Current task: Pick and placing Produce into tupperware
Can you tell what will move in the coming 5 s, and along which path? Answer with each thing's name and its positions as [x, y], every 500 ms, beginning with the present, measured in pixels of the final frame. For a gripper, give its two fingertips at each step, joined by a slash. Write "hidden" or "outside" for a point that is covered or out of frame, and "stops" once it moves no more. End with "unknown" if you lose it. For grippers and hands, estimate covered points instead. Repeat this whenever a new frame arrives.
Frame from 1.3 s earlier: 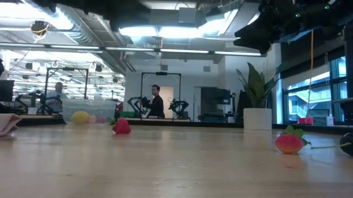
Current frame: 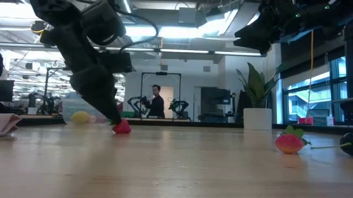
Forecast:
dark red toy strawberry: [121, 127] [121, 127] [121, 127] [120, 127] [118, 127] [126, 99] hidden hidden hidden hidden [100, 119]
robot's left gripper: [121, 122]/[120, 123] [125, 124]/[125, 126] [122, 132]/[122, 134] [124, 132]/[125, 134] [123, 132]/[123, 134] [128, 122]/[129, 122] [135, 33]/[139, 33] [112, 47]/[118, 48] [96, 95]/[102, 97] [98, 104]/[105, 106] [98, 104]/[105, 107]

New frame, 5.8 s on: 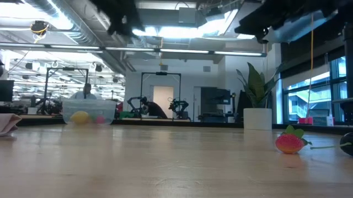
red-orange toy strawberry with green leaves: [291, 142] [291, 142] [291, 142] [286, 141] [281, 141] [280, 141] [281, 141] [248, 115] [180, 62] hidden hidden
robot's left gripper: [141, 42]/[147, 37] [155, 16]/[158, 4] [151, 4]/outside [146, 15]/outside [149, 20]/[147, 2] [150, 20]/[148, 2] [151, 19]/[150, 0] [151, 18]/[150, 0] outside outside outside
robot's right gripper: [240, 23]/[235, 31] [249, 22]/[237, 34] [264, 45]/[247, 63] [300, 107]/[272, 115] [299, 144]/[269, 138] [299, 155]/[270, 148] [293, 154]/[274, 149] [285, 150]/[269, 146] [169, 57]/[169, 61] [156, 64]/[158, 66] [128, 89]/[132, 92]

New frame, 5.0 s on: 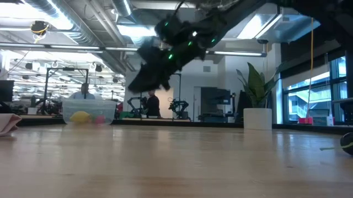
robot's left gripper: outside outside outside outside outside [130, 60]/[135, 58] [120, 100]/[119, 104] [122, 102]/[115, 106] [122, 109]/[113, 112] [115, 121]/[108, 128] [118, 123]/[112, 130]
robot's right gripper: [128, 89]/[132, 92] [125, 113]/[129, 115] [126, 114]/[132, 117] [150, 74]/[153, 80] [191, 41]/[191, 50] [214, 37]/[214, 50] stops

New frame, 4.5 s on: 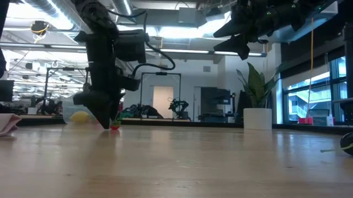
red-orange toy strawberry with green leaves: [115, 125] [115, 125] [115, 125] [115, 125] [117, 125] [118, 121] hidden hidden hidden [99, 118] [98, 119]
robot's left gripper: [115, 121]/[108, 128] [118, 123]/[112, 130] [118, 126]/[114, 131] [118, 128]/[115, 131] [118, 129]/[116, 130] [127, 117]/[126, 118] [123, 60]/[124, 61] [97, 77]/[99, 78] [99, 105]/[101, 106] [97, 106]/[102, 109] [113, 67]/[119, 68]

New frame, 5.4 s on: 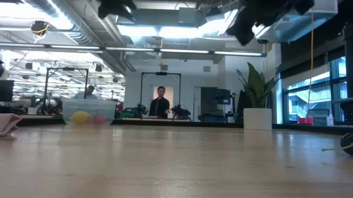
dark toy cherry with green stem: [350, 144] [350, 144] [350, 144] [348, 144] [347, 144] [345, 144] [341, 143] [316, 135] [237, 97] [158, 60] [126, 93]
robot's left gripper: [133, 19]/[136, 11] [156, 22]/[154, 11] [159, 31]/[155, 15] [158, 29]/[152, 12] [158, 30]/[154, 14] [158, 30]/[154, 14] [159, 30]/[154, 14] [162, 27]/[158, 11] outside outside outside
robot's right gripper: [239, 18]/[227, 33] [300, 13]/[278, 35] outside/[322, 104] outside/[333, 143] outside/[332, 153] outside/[325, 152] [352, 157]/[324, 152] [309, 141]/[296, 138] [180, 63]/[178, 64] [143, 45]/[146, 48] [117, 93]/[120, 95]

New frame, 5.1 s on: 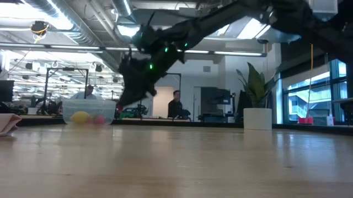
dark toy cherry with green stem: [121, 103] [125, 109] [128, 115] [131, 122] [133, 124] stops
robot's right gripper: [118, 104]/[122, 105] [130, 127]/[134, 127] [127, 120]/[132, 121] [129, 121]/[134, 121] [129, 121]/[134, 121] [126, 120]/[135, 121] [134, 63]/[141, 70] [165, 17]/[168, 28] [214, 13]/[213, 26] [241, 18]/[237, 34] [242, 19]/[238, 34]

